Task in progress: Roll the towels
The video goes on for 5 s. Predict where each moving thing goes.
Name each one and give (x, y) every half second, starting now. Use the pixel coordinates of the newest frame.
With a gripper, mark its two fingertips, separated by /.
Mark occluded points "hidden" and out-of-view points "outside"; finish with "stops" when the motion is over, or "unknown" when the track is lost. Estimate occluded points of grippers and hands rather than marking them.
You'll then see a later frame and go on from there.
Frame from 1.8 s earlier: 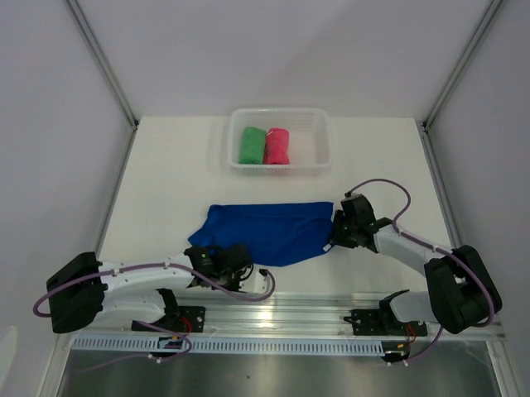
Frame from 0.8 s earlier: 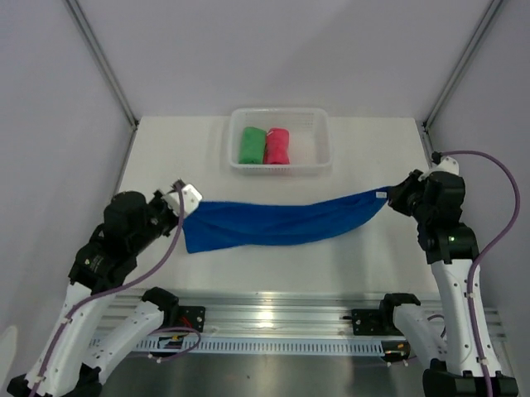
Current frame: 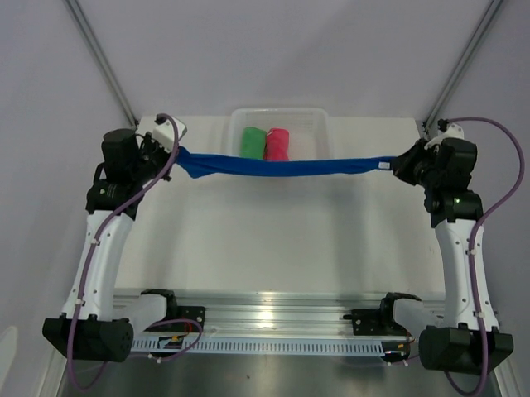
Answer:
blue towel: (282, 167) (282, 219) (282, 225) (282, 227) (282, 229) (282, 229) (282, 229) (282, 229) (282, 229) (282, 228) (280, 223)
robot's left gripper: (178, 154)/(178, 154) (193, 223)/(193, 223) (191, 245)/(191, 245) (190, 249)/(190, 249) (192, 257)/(192, 257) (185, 258)/(193, 272) (176, 197)/(188, 204) (191, 198)/(204, 203) (195, 203)/(201, 205) (201, 204)/(201, 204) (191, 178)/(191, 178)
robot's right gripper: (392, 161)/(392, 161) (373, 227)/(373, 227) (371, 236)/(371, 236) (376, 235)/(376, 235) (372, 248)/(372, 248) (384, 248)/(392, 261) (366, 189)/(372, 192) (355, 194)/(364, 195) (353, 197)/(359, 198) (357, 194)/(357, 194) (358, 180)/(360, 181)

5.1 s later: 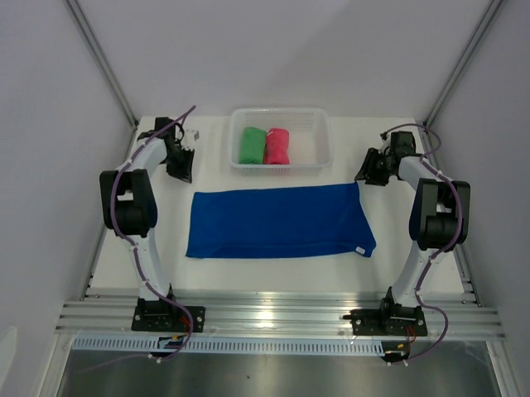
robot's left gripper: (190, 181)/(191, 181) (193, 218)/(197, 228) (199, 255)/(197, 265) (196, 255)/(196, 255) (195, 258)/(195, 258) (196, 259)/(196, 259) (195, 258)/(195, 260) (193, 254)/(193, 264) (195, 253)/(194, 264) (195, 261)/(195, 261) (190, 254)/(190, 254)
robot's right gripper: (357, 178)/(366, 182) (370, 180)/(383, 171) (367, 234)/(376, 220) (371, 259)/(377, 244) (369, 264)/(373, 253) (367, 259)/(372, 247) (368, 256)/(368, 256) (370, 258)/(370, 258) (370, 259)/(370, 259) (371, 260)/(371, 260) (376, 267)/(376, 267)

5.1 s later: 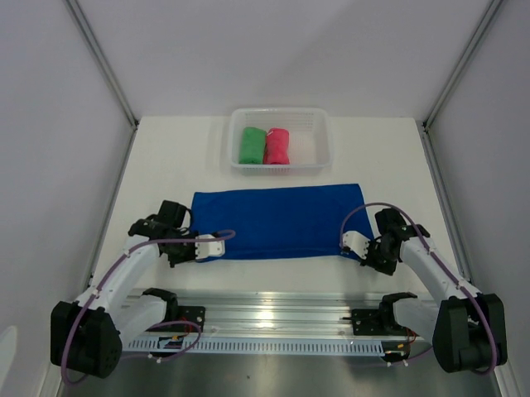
blue towel: (281, 223) (281, 227) (281, 228) (281, 228) (281, 232) (282, 235) (283, 232) (283, 226) (282, 222) (281, 218) (280, 215)
robot's left gripper: (189, 259)/(189, 259) (189, 267)/(189, 267) (189, 268)/(189, 268) (189, 268)/(189, 268) (189, 268)/(189, 268) (188, 271)/(188, 271) (191, 248)/(191, 248) (193, 226)/(193, 226) (191, 209)/(191, 209) (190, 201)/(190, 201) (190, 195)/(190, 195)
robot's right gripper: (378, 270)/(378, 270) (375, 269)/(376, 265) (369, 265)/(372, 256) (368, 267)/(371, 257) (371, 260)/(371, 260) (375, 278)/(375, 278) (376, 265)/(376, 265) (369, 229)/(369, 229) (369, 212)/(369, 212) (365, 204)/(365, 204) (365, 200)/(365, 200)

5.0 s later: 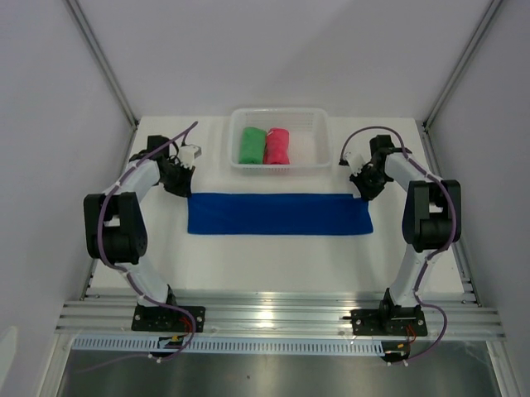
robot's left gripper: (190, 196)/(190, 196) (191, 199)/(191, 199) (192, 197)/(192, 197) (192, 196)/(192, 196) (191, 195)/(191, 195) (189, 195)/(192, 195) (185, 191)/(189, 192) (200, 224)/(203, 226) (198, 227)/(201, 228) stops
robot's right gripper: (365, 200)/(365, 200) (362, 199)/(363, 198) (363, 199)/(363, 199) (366, 197)/(366, 197) (366, 187)/(366, 187) (362, 188)/(368, 187) (379, 178)/(380, 178) (349, 210)/(349, 210) (362, 214)/(362, 214) (370, 203)/(381, 211) (365, 208)/(373, 217)

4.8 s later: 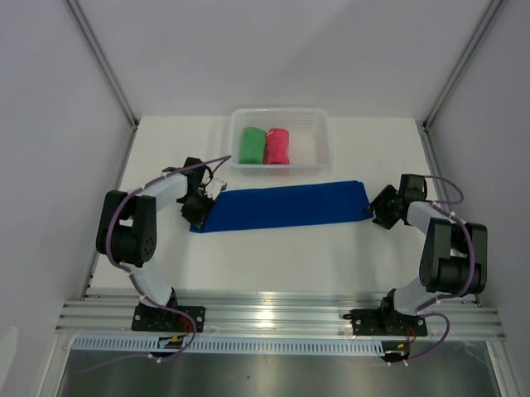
blue towel: (281, 206) (282, 208) (290, 215) (302, 219) (288, 219) (272, 217) (263, 217) stops
robot's left gripper: (198, 227)/(202, 229) (197, 228)/(201, 230) (197, 232)/(203, 235) (204, 230)/(210, 232) (207, 232)/(212, 233) (210, 233)/(212, 234) (211, 232)/(212, 233) (212, 231)/(213, 231) (211, 230)/(213, 230) (209, 225)/(213, 226) (212, 222)/(218, 223)
robot's right gripper: (365, 210)/(374, 220) (370, 213)/(371, 214) (386, 226)/(386, 226) (396, 226)/(396, 226) (335, 206)/(335, 206) (263, 198)/(263, 198) (234, 202)/(234, 202) (226, 202)/(226, 202) (222, 217)/(222, 217) (215, 229)/(219, 228) (235, 213)/(241, 211)

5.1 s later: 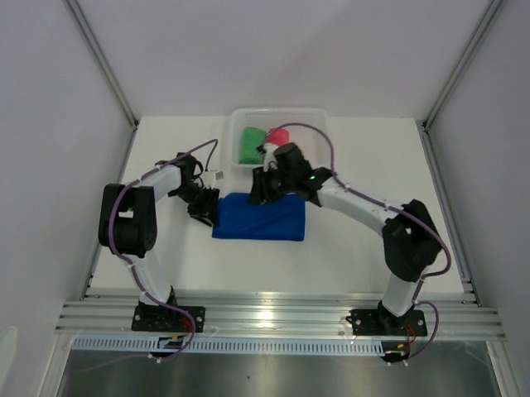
blue towel: (259, 217) (259, 217) (260, 217) (260, 220) (258, 227) (258, 228) (258, 228) (258, 228) (263, 229) (278, 233) (282, 235)
robot's left gripper: (213, 225)/(219, 226) (216, 230)/(221, 231) (219, 231)/(219, 231) (218, 234)/(218, 234) (214, 248)/(214, 248) (213, 222)/(218, 224) (223, 214)/(228, 216) (223, 209)/(227, 210) (223, 210)/(227, 211) (230, 217)/(235, 219) (250, 211)/(255, 213)
robot's right gripper: (248, 202)/(256, 200) (304, 198)/(311, 199) (299, 200)/(305, 201) (300, 199)/(300, 199) (301, 208)/(301, 208) (298, 210)/(302, 211) (299, 211)/(303, 212) (299, 213)/(303, 214) (298, 220)/(301, 221) (322, 228)/(322, 228) (326, 233)/(326, 233)

